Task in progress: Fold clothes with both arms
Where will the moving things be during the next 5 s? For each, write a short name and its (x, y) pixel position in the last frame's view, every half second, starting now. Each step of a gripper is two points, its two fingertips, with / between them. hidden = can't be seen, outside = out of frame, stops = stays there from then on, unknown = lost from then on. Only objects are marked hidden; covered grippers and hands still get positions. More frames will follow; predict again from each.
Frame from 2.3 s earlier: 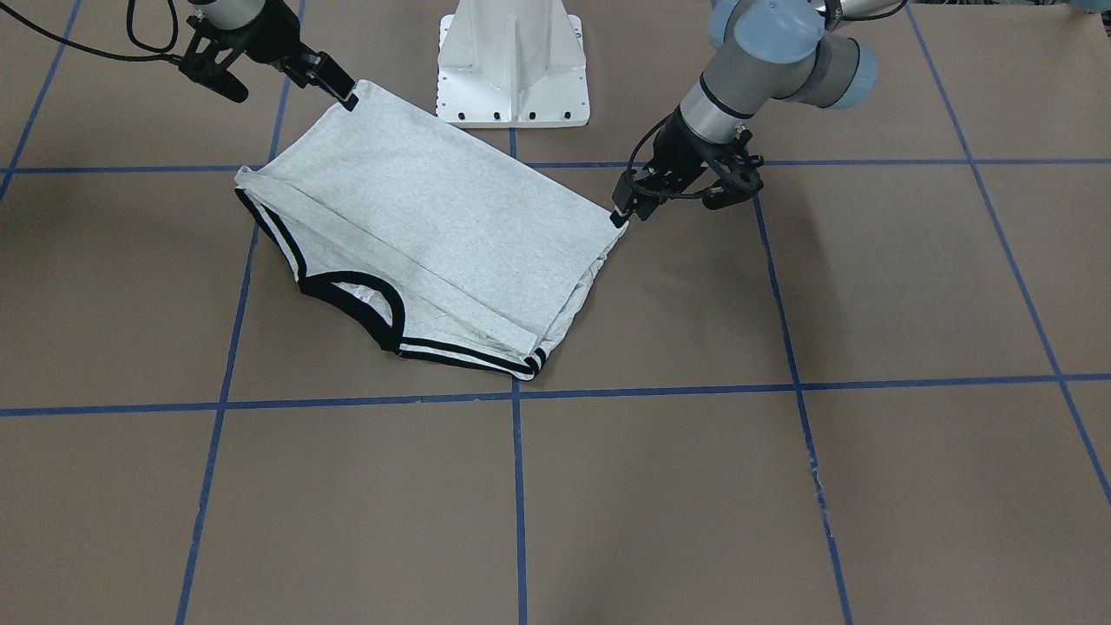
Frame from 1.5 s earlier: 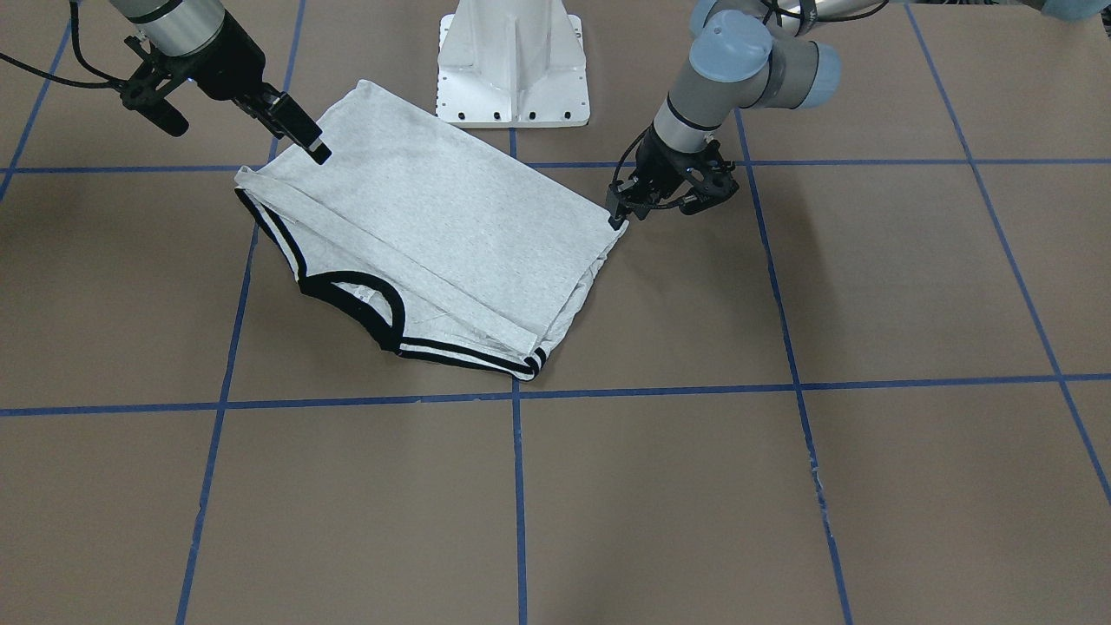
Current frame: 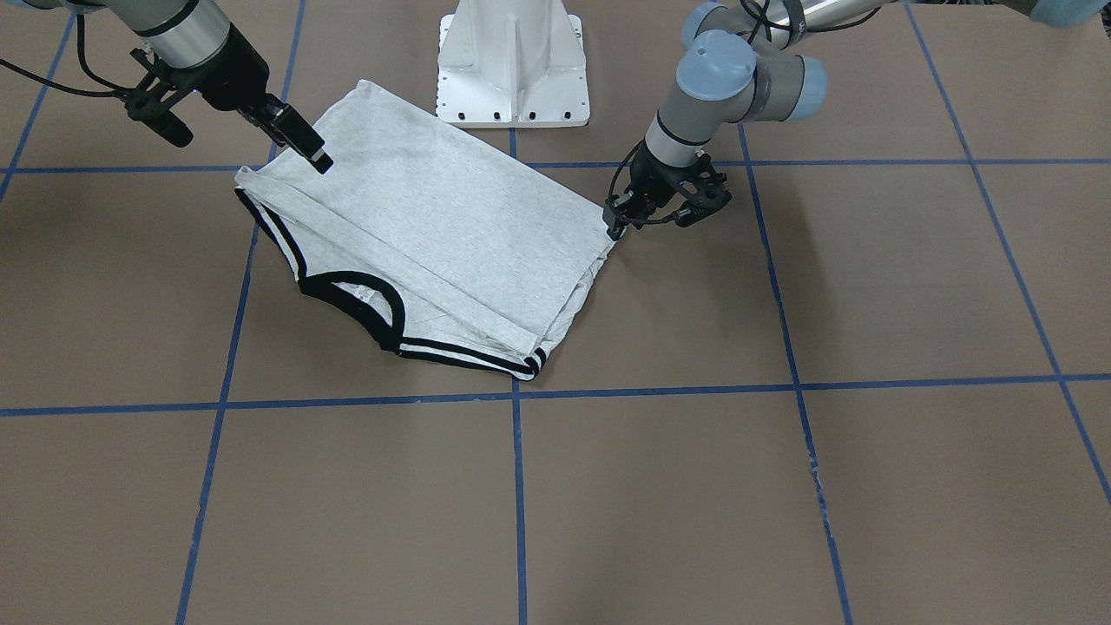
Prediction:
grey shirt with black trim: (434, 238) (434, 238) (435, 240) (440, 246) (479, 297) (516, 345) (521, 364) (526, 382) stops
robot's left gripper: (633, 229)/(610, 239) (627, 222)/(607, 233) (612, 222)/(611, 222) (622, 237)/(621, 238) (669, 308)/(669, 308) (679, 434)/(679, 434) (661, 513)/(661, 513) (659, 533)/(658, 534) (694, 495)/(672, 506) (722, 460)/(700, 468) (727, 455)/(705, 463)
robot's right gripper: (328, 169)/(290, 145) (333, 172)/(295, 148) (332, 174)/(294, 150) (329, 182)/(291, 156) (330, 183)/(292, 158) (344, 195)/(305, 169) (350, 201)/(311, 176) (385, 223)/(345, 200) (445, 232)/(399, 214) (478, 223)/(421, 217) (500, 227)/(440, 231)

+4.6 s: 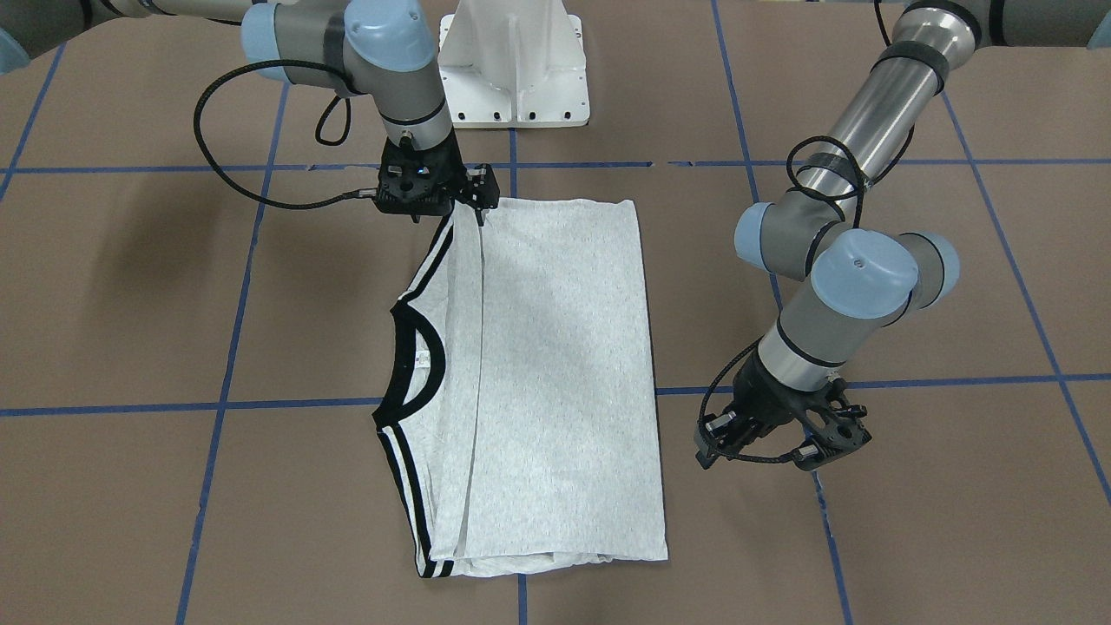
robot's left gripper: (724, 457)/(702, 465) (728, 454)/(706, 462) (730, 454)/(707, 462) (729, 454)/(707, 462) (729, 453)/(706, 461) (732, 450)/(710, 459) (732, 447)/(709, 455) (738, 438)/(715, 446) stops
robot's right gripper: (481, 223)/(422, 221) (502, 226)/(444, 231) (497, 222)/(441, 231) (490, 221)/(437, 230) (478, 220)/(426, 228) (414, 205)/(359, 211) (393, 193)/(337, 201) (443, 211)/(388, 221) (467, 241)/(413, 250) (435, 267)/(379, 276) (374, 279)/(312, 291)

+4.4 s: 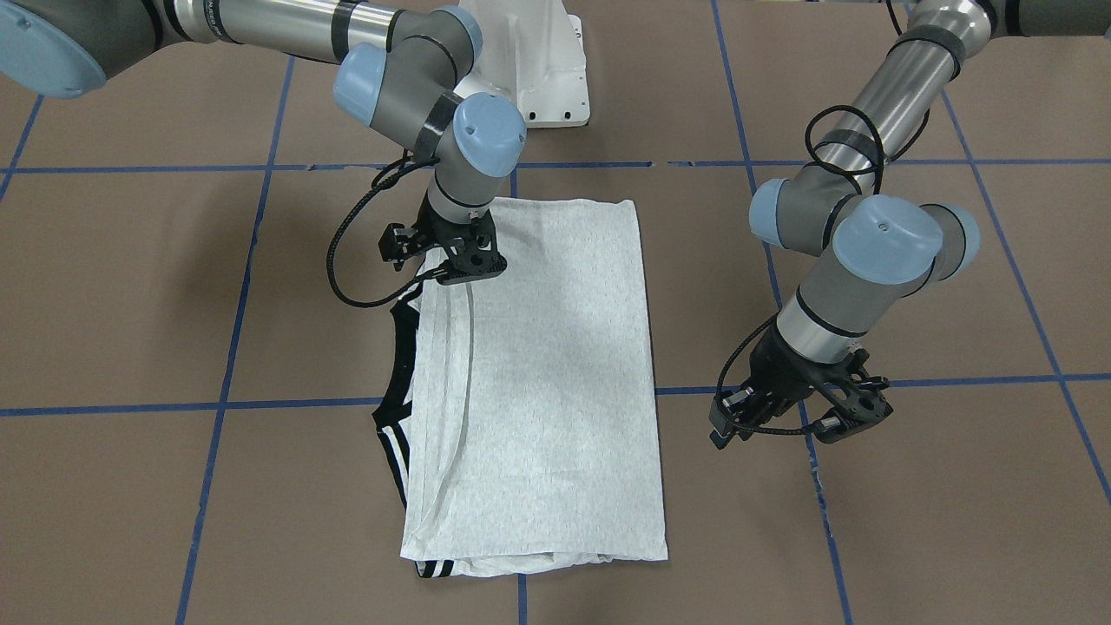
robot's left gripper: (739, 437)/(716, 445) (739, 434)/(716, 442) (737, 425)/(713, 433) (737, 423)/(714, 432) (738, 423)/(714, 432) (738, 424)/(715, 432) (739, 424)/(715, 432) (740, 424)/(717, 433) (746, 420)/(723, 428) (747, 419)/(723, 427) (743, 409)/(719, 417)
robot's right gripper: (453, 258)/(397, 267) (378, 280)/(318, 291) (393, 277)/(329, 283) (457, 252)/(399, 239) (481, 233)/(435, 209) (480, 229)/(440, 203) (476, 228)/(436, 202) (475, 229)/(436, 204) (470, 228)/(443, 211) (460, 222)/(457, 220) (466, 211)/(463, 209)

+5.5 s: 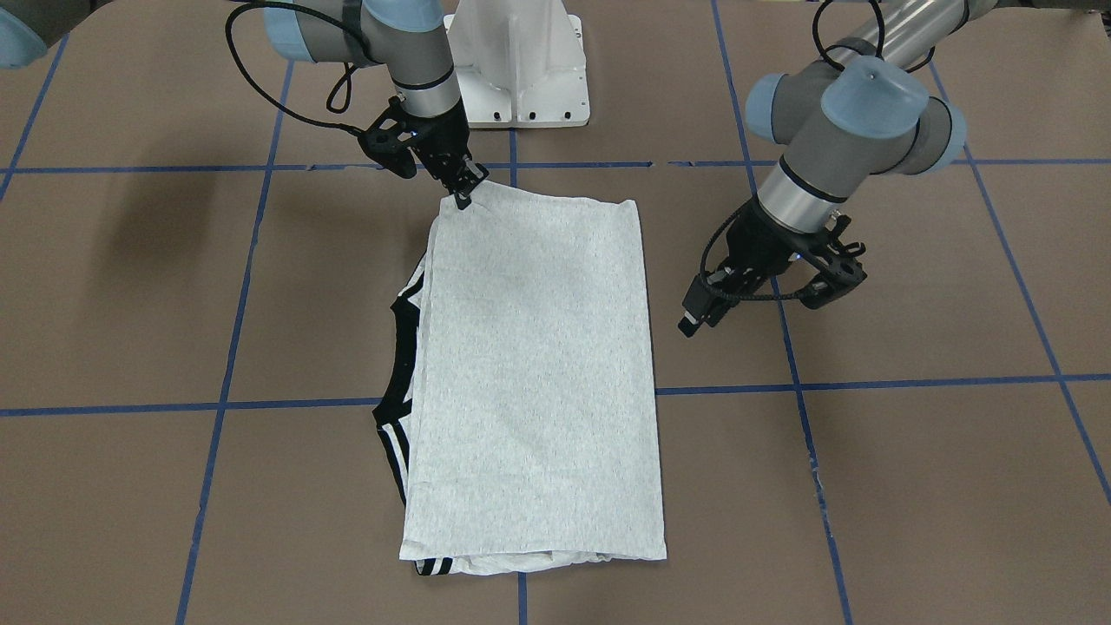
grey shirt with black trim: (528, 384) (526, 382) (524, 380) (523, 379) (523, 379) (523, 379) (523, 374) (522, 366) (520, 308) (520, 276) (524, 307)
robot's left gripper: (706, 328)/(685, 337) (645, 242)/(626, 252) (622, 211)/(603, 222) (624, 201)/(606, 213) (625, 199)/(607, 211) (622, 197)/(605, 207) (612, 200)/(611, 200) (608, 175)/(608, 176) (589, 101)/(588, 101) (586, 104)/(586, 104) (606, 174)/(605, 174)
robot's right gripper: (464, 207)/(461, 205) (454, 206)/(451, 204) (450, 205)/(447, 204) (451, 205)/(448, 204) (450, 206)/(447, 204) (451, 205)/(448, 203) (452, 203)/(449, 201) (450, 198)/(447, 197) (446, 145)/(443, 143) (434, 142)/(432, 140) (442, 212)/(439, 210)

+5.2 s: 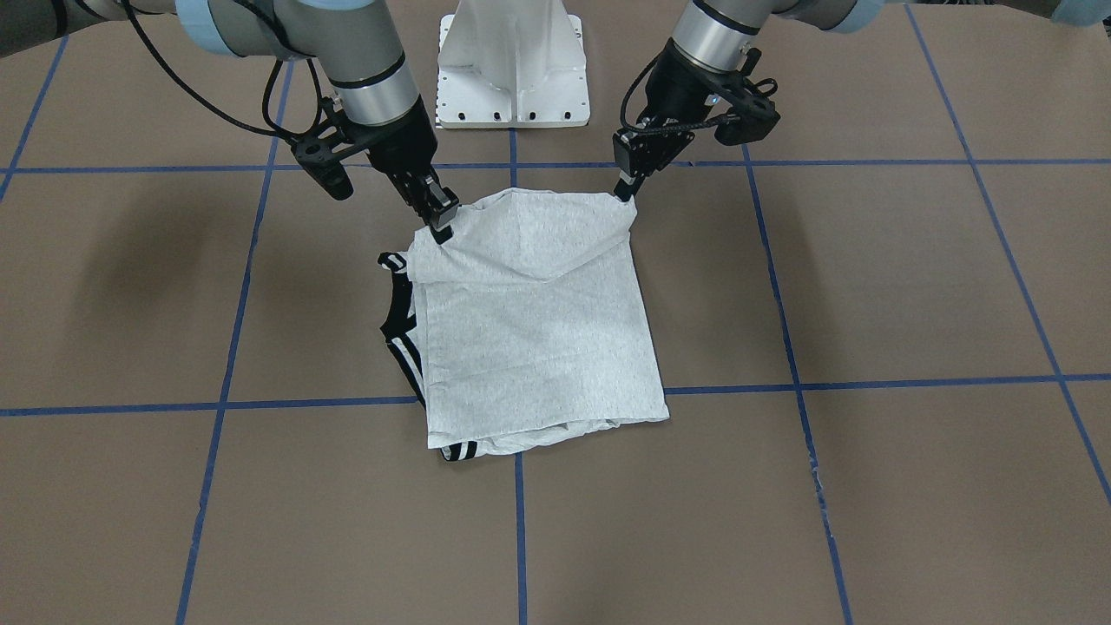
grey shirt with black trim: (526, 321) (530, 338) (535, 354) (537, 360) (538, 361) (530, 365) stops
robot's left gripper: (622, 202)/(621, 203) (638, 260)/(637, 260) (646, 323)/(646, 323) (651, 331)/(650, 331) (673, 372)/(665, 375) (726, 427)/(697, 441) (819, 427)/(761, 434) (985, 414)/(912, 398) outside/(1087, 351) outside outside
robot's right gripper: (445, 241)/(442, 239) (454, 299)/(452, 296) (470, 345)/(468, 342) (475, 377)/(472, 374) (458, 415)/(439, 397) (408, 484)/(361, 444) (292, 495)/(232, 472) (92, 437)/(18, 441) outside outside outside

